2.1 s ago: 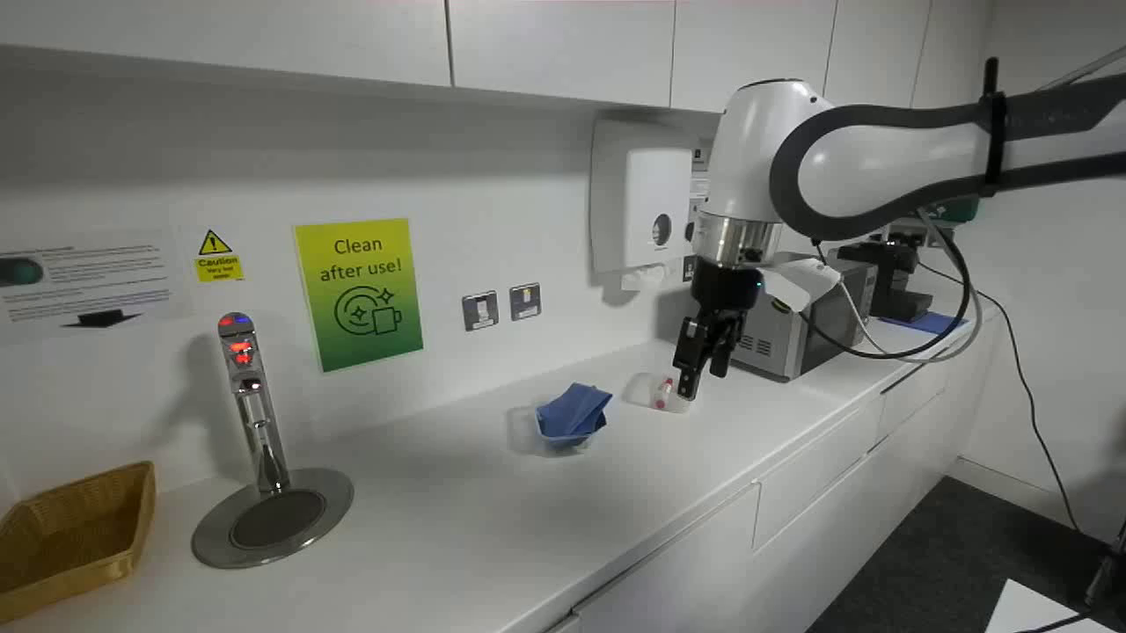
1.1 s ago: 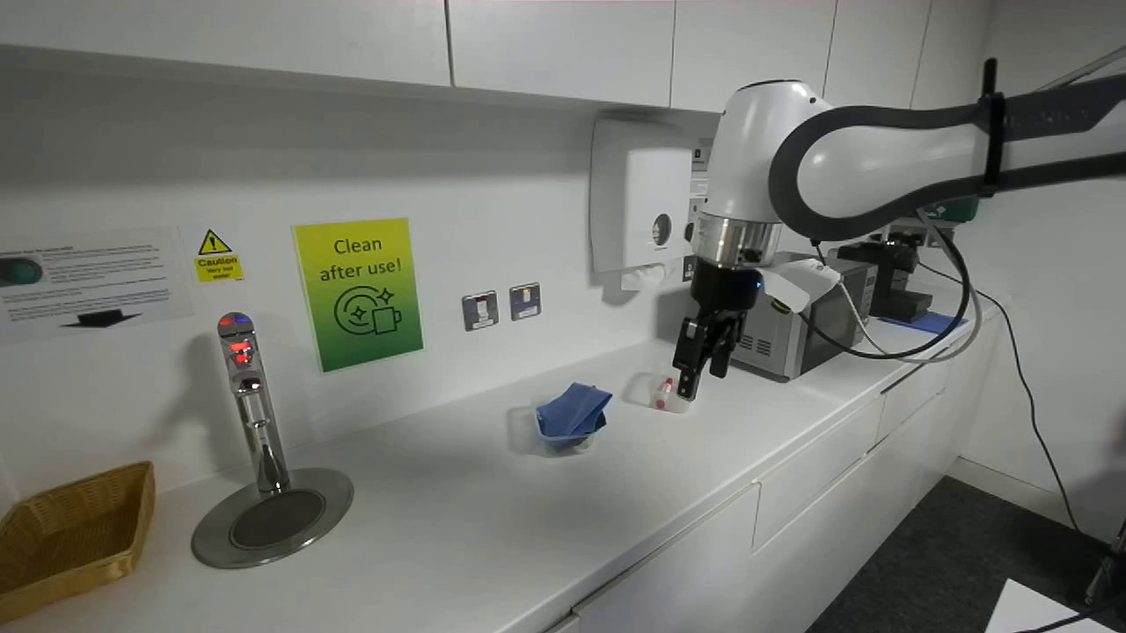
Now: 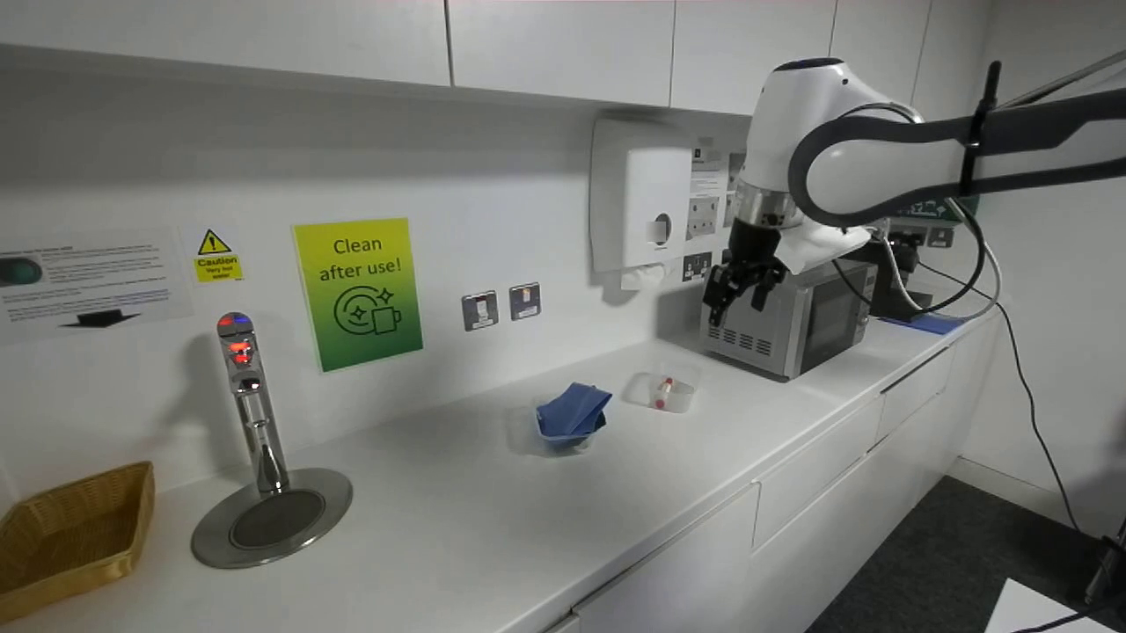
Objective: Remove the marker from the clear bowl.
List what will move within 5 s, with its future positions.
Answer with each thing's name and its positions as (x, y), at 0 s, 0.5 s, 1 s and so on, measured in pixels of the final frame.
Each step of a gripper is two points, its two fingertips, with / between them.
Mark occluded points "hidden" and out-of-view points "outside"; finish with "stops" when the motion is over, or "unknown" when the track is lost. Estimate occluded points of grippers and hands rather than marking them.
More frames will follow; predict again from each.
gripper: (754, 308)/(715, 326) (739, 288)/(699, 289) (736, 290)/(696, 291) (715, 310)/(671, 304) (693, 323)/(652, 310) (696, 336)/(657, 322) (702, 354)/(664, 342) (701, 357)/(663, 346) (699, 363)/(662, 353) (698, 365)/(664, 357) (697, 376)/(667, 369)

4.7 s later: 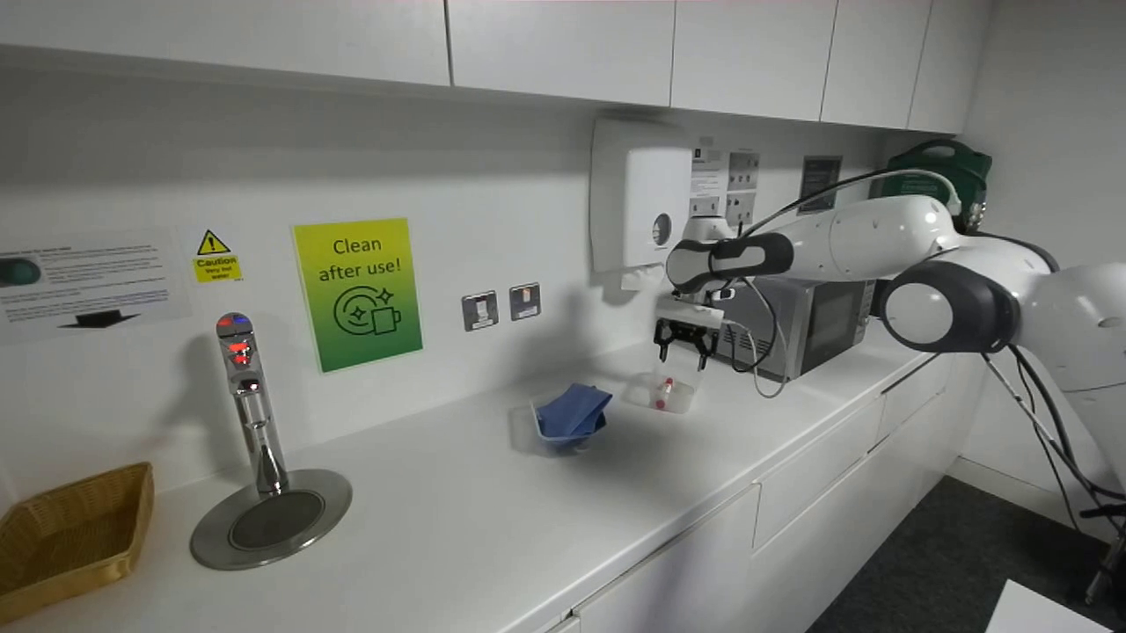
white marker with red cap: (663, 394) (663, 394) (663, 394) (664, 393) (666, 392) (668, 390) (667, 383) (650, 369) (633, 370) (630, 388) (635, 405)
gripper: (699, 368)/(665, 360) (695, 378)/(666, 372) (689, 379)/(660, 373) (686, 388)/(659, 383) (684, 393)/(658, 388) (675, 391)/(668, 390) (675, 387)/(668, 385) (656, 368)/(649, 366) (634, 368)/(626, 366) (634, 387)/(626, 387) (640, 408)/(632, 409)

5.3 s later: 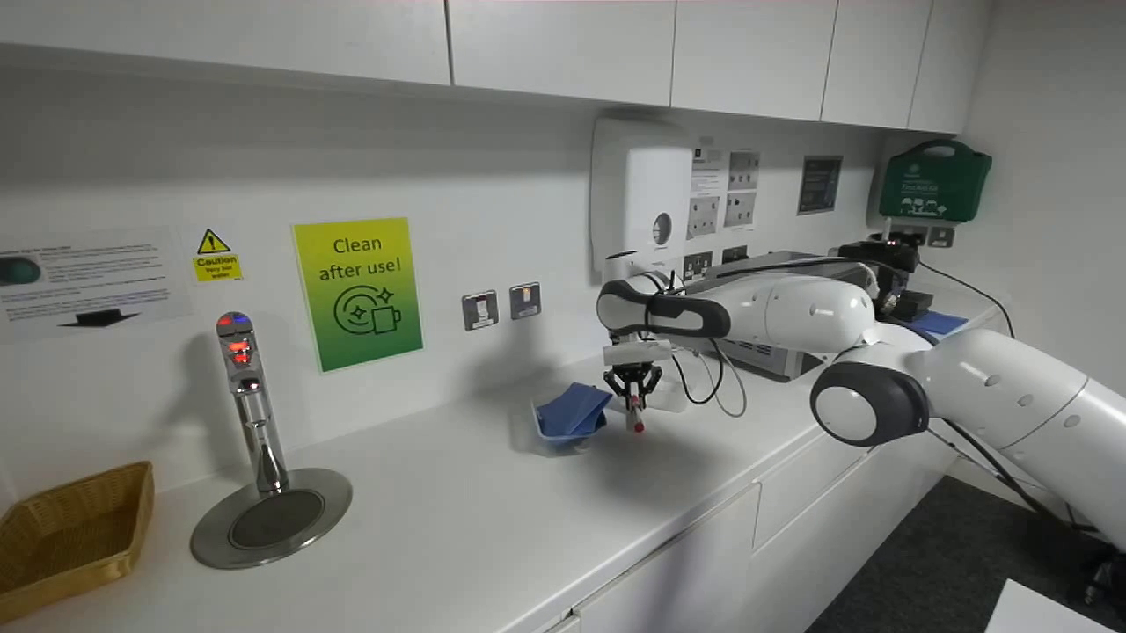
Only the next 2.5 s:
gripper: (640, 410)/(633, 411) (643, 409)/(628, 411) (636, 386)/(601, 389) (631, 361)/(592, 363) (627, 363)/(589, 367) (616, 357)/(578, 362)

